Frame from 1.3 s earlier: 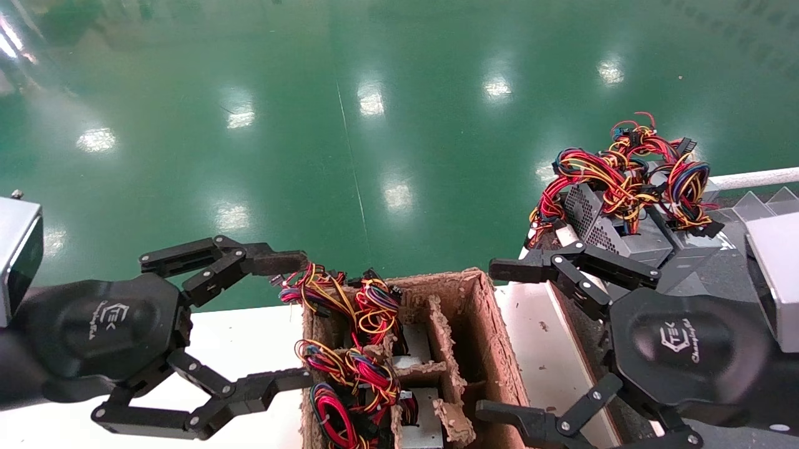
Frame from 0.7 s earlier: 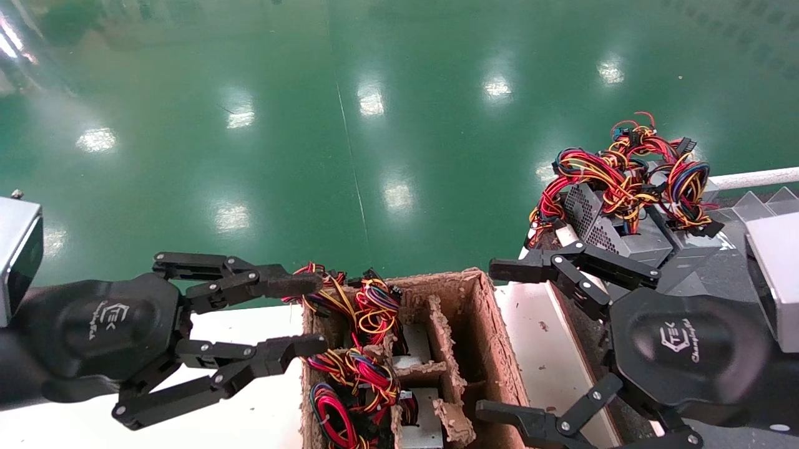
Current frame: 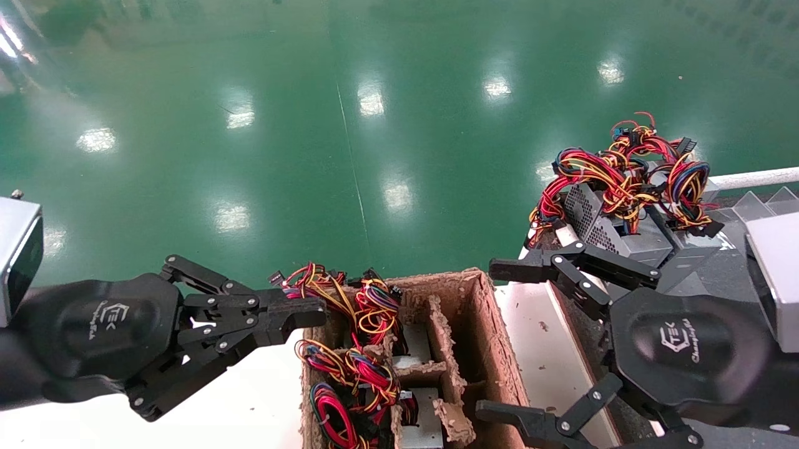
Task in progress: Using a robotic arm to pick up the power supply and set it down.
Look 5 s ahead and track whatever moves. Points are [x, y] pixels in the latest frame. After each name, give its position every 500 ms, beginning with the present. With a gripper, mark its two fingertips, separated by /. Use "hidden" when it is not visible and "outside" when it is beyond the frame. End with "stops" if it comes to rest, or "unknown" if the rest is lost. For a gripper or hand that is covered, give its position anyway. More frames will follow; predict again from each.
gray power supply with colored cables: [419, 424] [419, 424] [419, 424] [419, 424] [419, 423] [419, 420] [419, 418] [428, 396] [464, 294] [527, 146] [692, 71]
robot's left gripper: [327, 319]/[327, 305] [327, 317]/[327, 307] [325, 334]/[324, 291] [313, 367]/[313, 268] [302, 385]/[304, 257] stops
robot's right gripper: [482, 408]/[489, 295] [481, 406]/[489, 296] [447, 420]/[460, 332] [395, 446]/[412, 372] [371, 427]/[387, 373] [365, 398]/[373, 374] [368, 375]/[372, 365] [389, 324]/[393, 316] [463, 196]/[466, 188] outside outside

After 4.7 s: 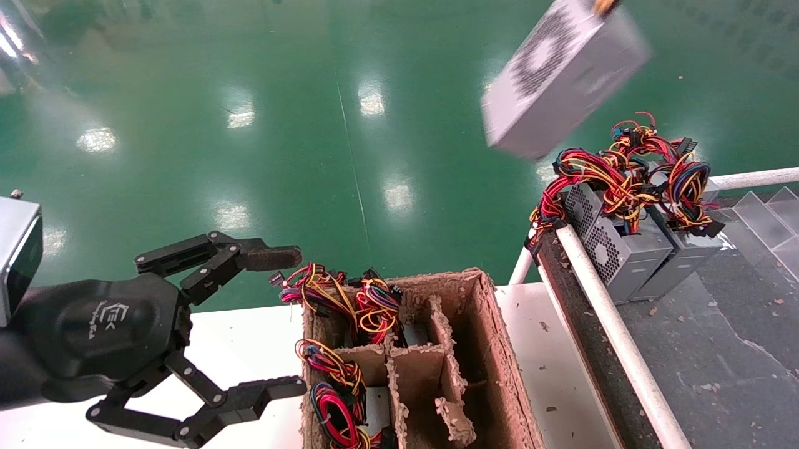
gray power supply with colored cables: [564, 74] [777, 70] hidden [734, 272] [714, 248] stops
robot's right gripper: outside outside outside outside [774, 155]/[780, 149] [754, 141]/[761, 134] [723, 135]/[742, 117] [646, 173]/[677, 133] [580, 233]/[609, 175] [528, 298]/[548, 223] [493, 371]/[504, 272]

